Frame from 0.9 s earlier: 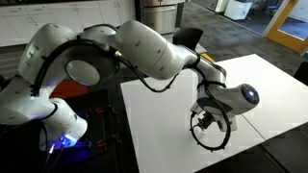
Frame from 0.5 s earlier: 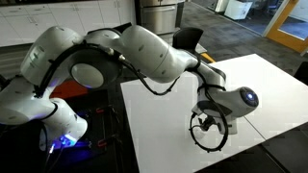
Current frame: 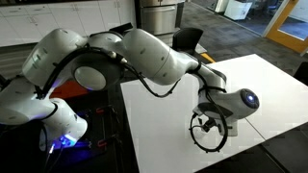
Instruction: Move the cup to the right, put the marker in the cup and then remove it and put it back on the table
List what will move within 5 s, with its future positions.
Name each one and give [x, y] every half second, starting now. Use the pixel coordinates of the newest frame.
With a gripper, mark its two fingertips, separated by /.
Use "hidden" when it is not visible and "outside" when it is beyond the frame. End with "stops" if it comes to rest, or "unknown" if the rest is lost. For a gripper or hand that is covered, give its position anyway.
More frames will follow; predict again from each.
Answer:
black and grey marker: [201, 125] [201, 125] [201, 125] [201, 125] [201, 125] [201, 125] [205, 124] [203, 118] [197, 108] [197, 102] [194, 97]
gripper: [204, 129]/[208, 123] [203, 128]/[207, 124] [202, 129]/[206, 124] [201, 127]/[205, 123] [199, 125]/[203, 121] [199, 124]/[202, 121] [202, 122]/[204, 119] [200, 115]/[203, 113] [194, 104]/[196, 102] [192, 99]/[193, 96] [190, 96]/[191, 94]

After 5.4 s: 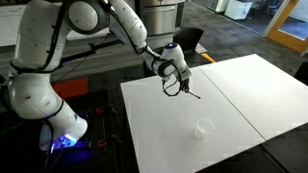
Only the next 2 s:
black and grey marker: [192, 94] [189, 92] [186, 99] stops
gripper: [187, 92]/[188, 90] [186, 91]/[187, 88] [185, 95]/[187, 88] [176, 91]/[179, 81] [173, 89]/[176, 80]

